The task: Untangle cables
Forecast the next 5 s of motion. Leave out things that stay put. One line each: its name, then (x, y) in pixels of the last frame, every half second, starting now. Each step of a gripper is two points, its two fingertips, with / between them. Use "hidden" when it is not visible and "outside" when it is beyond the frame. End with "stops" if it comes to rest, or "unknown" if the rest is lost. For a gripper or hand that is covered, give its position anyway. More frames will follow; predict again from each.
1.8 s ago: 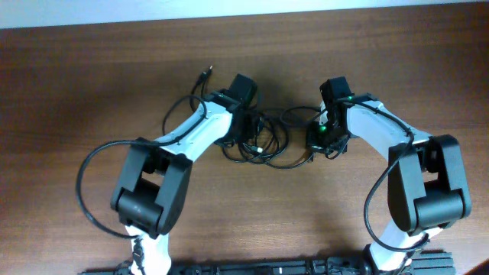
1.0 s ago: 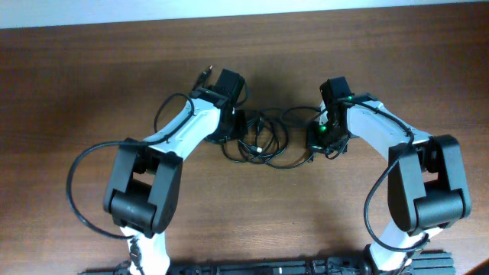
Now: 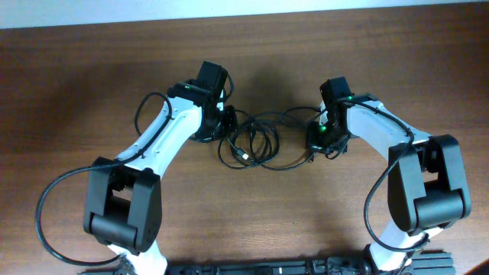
robot's left gripper: (228, 134)/(228, 134) (228, 137)/(229, 137) (225, 141)/(230, 139) (227, 154)/(239, 152) (241, 158)/(244, 158) (226, 146)/(233, 144) (230, 145)/(230, 145) (215, 100)/(215, 100) (231, 109)/(248, 108) (254, 133)/(265, 137) (244, 128)/(254, 132)

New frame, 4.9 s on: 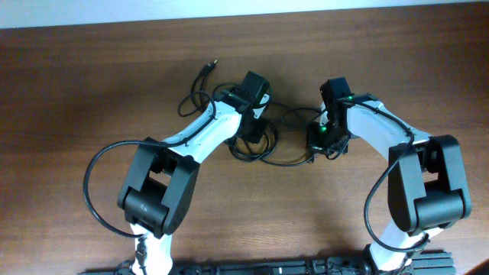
thin black cable: (280, 144) (280, 144) (280, 144) (277, 140) (270, 137) (268, 137) (261, 135) (255, 129) (249, 114) (249, 109) (251, 111)
black cable with small plugs: (227, 110) (227, 110) (227, 111) (219, 104) (206, 106) (205, 114) (202, 117) (196, 111) (186, 92) (187, 89) (189, 98)
black cable with large plugs: (253, 134) (253, 134) (253, 136) (242, 122) (226, 119) (227, 128) (226, 128) (224, 121) (221, 102) (221, 95) (223, 96)
robot's left gripper: (245, 129)/(255, 133) (245, 120)/(257, 125) (253, 132)/(253, 132) (221, 103)/(221, 103) (178, 98)/(178, 98) (183, 101)/(183, 101) (220, 114)/(220, 114) (206, 81)/(206, 81) (158, 23)/(158, 23) (194, 45)/(194, 45) (253, 76)/(253, 76)
robot's right gripper: (314, 152)/(314, 152) (314, 152)/(314, 152) (314, 152)/(314, 152) (314, 152)/(314, 152) (314, 152)/(314, 152) (286, 127)/(307, 128) (256, 111)/(277, 105) (255, 111)/(277, 104) (269, 122)/(293, 116) (274, 130)/(297, 123) (321, 134)/(354, 139)

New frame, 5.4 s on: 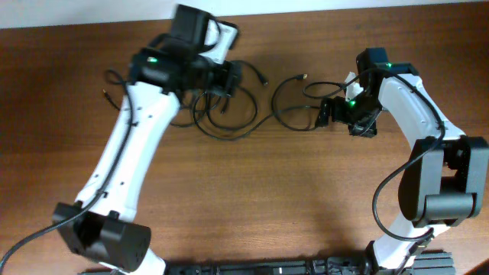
thin black cable: (261, 115) (261, 115) (269, 110) (299, 91) (331, 83) (358, 102) (358, 102) (351, 95) (348, 91) stops
robot's left gripper: (221, 72)/(245, 81) (146, 82)/(179, 80) (145, 83)/(178, 81) stops
robot's right gripper: (317, 125)/(349, 134) (311, 97)/(340, 96) (287, 122)/(314, 109) (300, 118)/(303, 117) (416, 50)/(416, 50) (446, 82)/(446, 82) (382, 133)/(393, 144) (365, 129)/(369, 138) (373, 117)/(373, 117) (439, 92)/(439, 92) (336, 109)/(346, 106)

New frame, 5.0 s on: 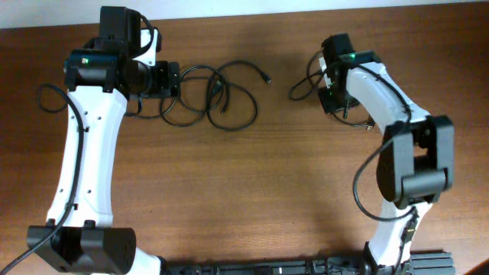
thin black cable: (348, 91) (347, 92) (346, 92) (391, 113) (446, 145) (459, 153) stops
black cable with small plugs: (181, 99) (181, 99) (181, 99) (181, 99) (181, 99) (181, 99) (181, 99) (207, 80) (210, 70) (216, 98) (221, 101)
black cable with large plugs: (225, 95) (225, 95) (225, 95) (225, 95) (225, 95) (225, 95) (225, 95) (232, 94) (231, 97) (232, 109) (234, 113)
robot's left gripper: (145, 86)/(178, 84) (145, 86)/(178, 84) (145, 86)/(178, 84) (145, 87)/(178, 84) (145, 87)/(178, 85) (145, 91)/(180, 88) (170, 93)/(194, 92) (205, 99)/(205, 99) (193, 66)/(193, 66) (206, 88)/(206, 88) (218, 82)/(218, 82)
robot's right gripper: (335, 107)/(344, 104) (329, 113)/(341, 109) (323, 111)/(337, 107) (363, 128)/(363, 128) (424, 153)/(427, 155) (357, 86)/(372, 91) (310, 97)/(326, 96) (308, 96)/(329, 94) (276, 89)/(299, 84) (262, 81)/(281, 77) (245, 100)/(259, 98)

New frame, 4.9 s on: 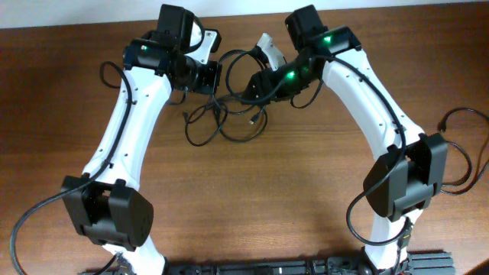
black cable with small plugs: (219, 99) (230, 107) (242, 115) (244, 118) (246, 120) (246, 121) (244, 106) (240, 68) (237, 55) (234, 57) (230, 67)
black cable with large plugs: (233, 111) (237, 121) (241, 131) (244, 133) (244, 135) (244, 135) (245, 129) (246, 114) (246, 111) (246, 115) (249, 131)
robot's left gripper: (216, 82)/(216, 82) (218, 84)/(218, 84) (217, 86)/(243, 88) (202, 90)/(229, 93) (239, 115)/(251, 118) (238, 116)/(242, 118) (244, 72)/(244, 72) outside outside outside outside
robot's right gripper: (243, 100)/(257, 98) (245, 97)/(260, 98) (267, 103)/(267, 104) (288, 113)/(290, 113) (348, 111)/(352, 113) (353, 111)/(358, 113) (353, 111)/(358, 113) (352, 110)/(359, 113) (289, 98)/(299, 100) (257, 89)/(260, 88) (234, 116)/(243, 114)

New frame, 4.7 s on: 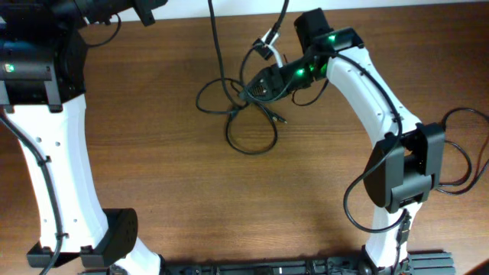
black cable with small plugs: (233, 57) (229, 73) (212, 74) (200, 83) (225, 101) (248, 112) (263, 90) (262, 79) (277, 102) (313, 74) (403, 80)
black cable with large plugs: (246, 116) (251, 142) (279, 134) (321, 127) (331, 141) (335, 146) stops
robot's left gripper: outside outside outside outside (143, 30)/(143, 30) (228, 88)/(230, 88) (239, 23)/(239, 23) (230, 9)/(230, 9) (224, 39)/(227, 38) (197, 75)/(201, 73) (194, 78)/(198, 77)
robot's right gripper: (241, 97)/(244, 97) (234, 123)/(239, 121) (303, 114)/(303, 114) (395, 110)/(395, 111) (371, 108)/(371, 108) (345, 109)/(345, 109) (292, 111)/(301, 111) (282, 117)/(282, 117) (255, 109)/(255, 109) (271, 70)/(271, 70) (473, 81)/(473, 81)

